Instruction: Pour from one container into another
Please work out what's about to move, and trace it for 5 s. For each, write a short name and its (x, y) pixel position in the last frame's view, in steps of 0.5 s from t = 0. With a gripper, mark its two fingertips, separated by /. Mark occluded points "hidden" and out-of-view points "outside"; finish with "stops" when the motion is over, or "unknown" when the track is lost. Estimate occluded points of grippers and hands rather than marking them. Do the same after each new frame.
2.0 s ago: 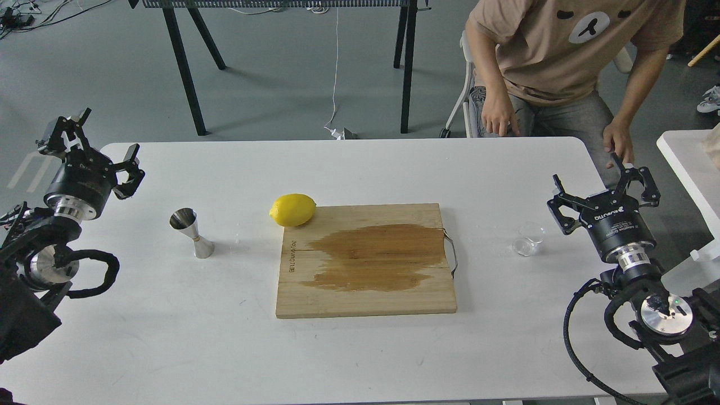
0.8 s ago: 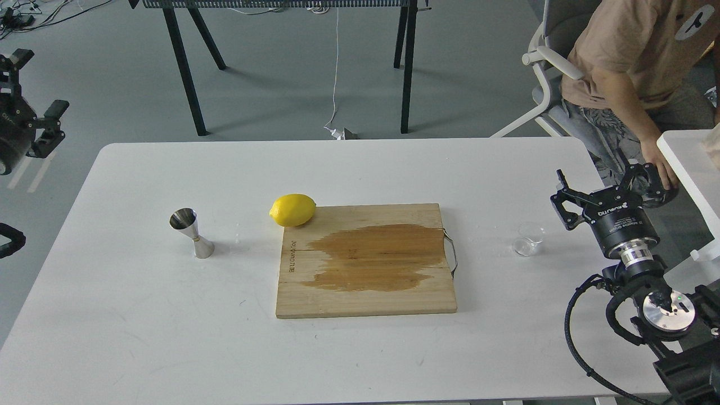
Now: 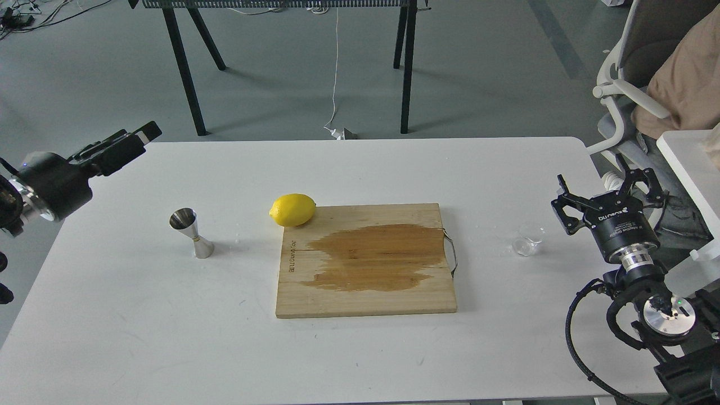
steel jigger: (192, 233) (192, 233) (192, 233) (192, 233) (192, 233) (192, 233) (192, 233) (188, 225) (208, 144) (293, 177) (361, 208)
robot's left gripper: (156, 131)/(128, 137) (176, 224)/(143, 221) (191, 253)/(157, 252) (211, 245)/(178, 244) (217, 234)/(183, 233) (220, 227)/(189, 228) (211, 232)/(201, 231) (204, 224)/(201, 224) (224, 143)/(221, 143) (371, 162)/(367, 161) (376, 211)/(372, 209)
robot's right gripper: (618, 157)/(564, 175) (617, 162)/(564, 180) (616, 164)/(562, 182) (614, 165)/(561, 183) (615, 167)/(562, 186) (616, 167)/(562, 185) (616, 170)/(563, 188) (616, 172)/(563, 190) (632, 162)/(577, 179) (641, 160)/(585, 176) (639, 162)/(583, 179)

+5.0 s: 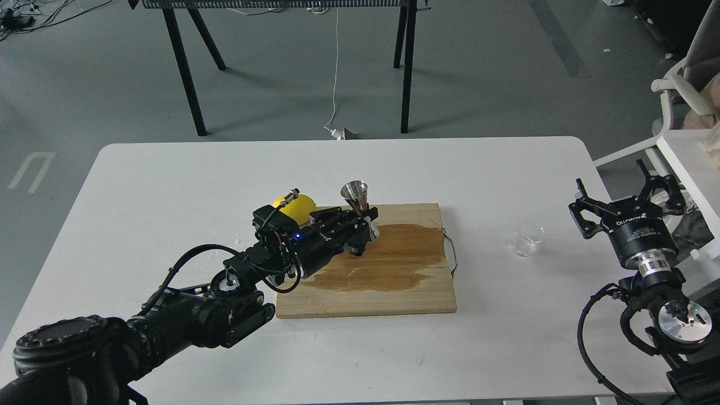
steel jigger: (360, 210) (356, 219) (356, 227) (360, 233) stops
robot's left gripper: (375, 213)/(372, 211) (373, 223)/(366, 219) (375, 229)/(360, 221) (380, 238)/(351, 223) (379, 241)/(350, 225) (379, 251)/(349, 236) (343, 247)/(314, 234) (291, 241)/(267, 241) (236, 152)/(251, 188) (120, 79)/(168, 116) (115, 93)/(161, 129)
robot's right gripper: (639, 162)/(583, 179) (641, 168)/(585, 184) (638, 170)/(583, 186) (638, 170)/(583, 186) (638, 171)/(583, 187) (637, 172)/(582, 187) (638, 173)/(583, 188) (639, 173)/(583, 188) (622, 234)/(570, 247) (593, 233)/(544, 246) (554, 235)/(509, 247)

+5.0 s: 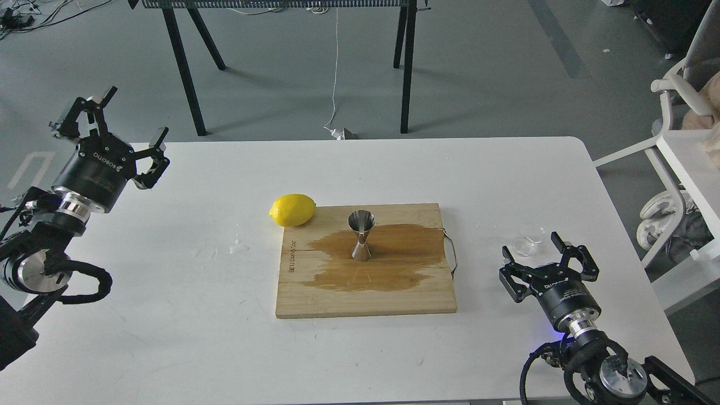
robot's left gripper: (115, 92)/(162, 129) (113, 99)/(158, 135) (117, 105)/(161, 141) (114, 107)/(158, 143) stops
robot's right gripper: (554, 235)/(508, 247) (567, 243)/(521, 252) (570, 239)/(525, 246) (565, 234)/(520, 241) (566, 228)/(521, 234) (563, 231)/(519, 237) (557, 232)/(515, 238) (551, 232)/(517, 237) (546, 232)/(517, 237) (540, 231)/(518, 235) (535, 232)/(518, 235)

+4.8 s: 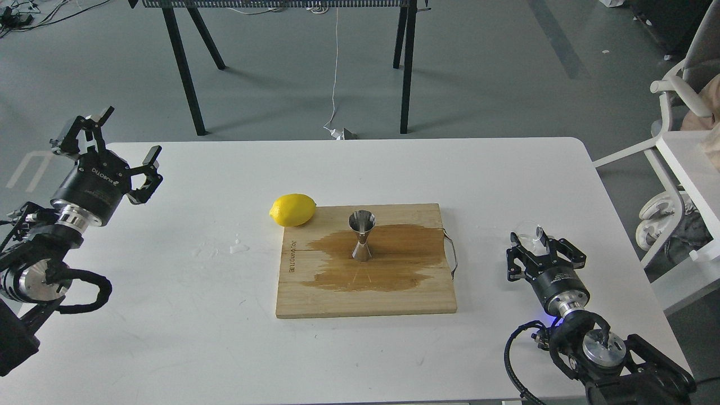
small clear glass cup: (529, 241) (514, 230) (479, 205) (424, 185) (389, 185) (369, 194) (371, 200) stops
robot's right gripper: (536, 232)/(518, 235) (528, 225)/(511, 228) (484, 193)/(468, 200) (432, 165)/(419, 179) (382, 174)/(375, 191) (365, 181)/(362, 199) (371, 179)/(370, 196) (369, 185)/(371, 201) stops

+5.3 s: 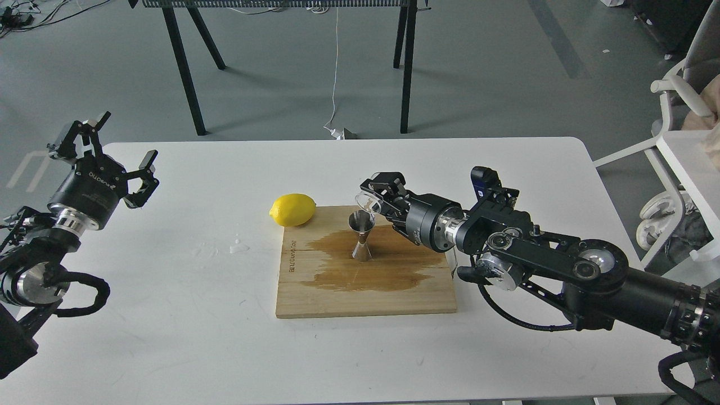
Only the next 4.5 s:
small clear glass cup: (370, 202) (365, 206) (364, 200) (374, 184) (434, 153) (530, 191) (536, 226) (519, 241) stops
robot's left gripper: (109, 116)/(152, 151) (106, 117)/(149, 152) (105, 117)/(148, 152) (105, 118)/(148, 153) (104, 118)/(147, 153) (108, 122)/(152, 156) (93, 125)/(139, 157) (68, 119)/(118, 152) stops
robot's right gripper: (366, 186)/(373, 200) (361, 190)/(369, 203) (357, 194)/(366, 206) (364, 165)/(371, 179) (449, 123)/(439, 139) (537, 182)/(520, 187) (552, 221)/(536, 223) (526, 233)/(510, 235) (535, 238)/(515, 241) (547, 231)/(505, 236)

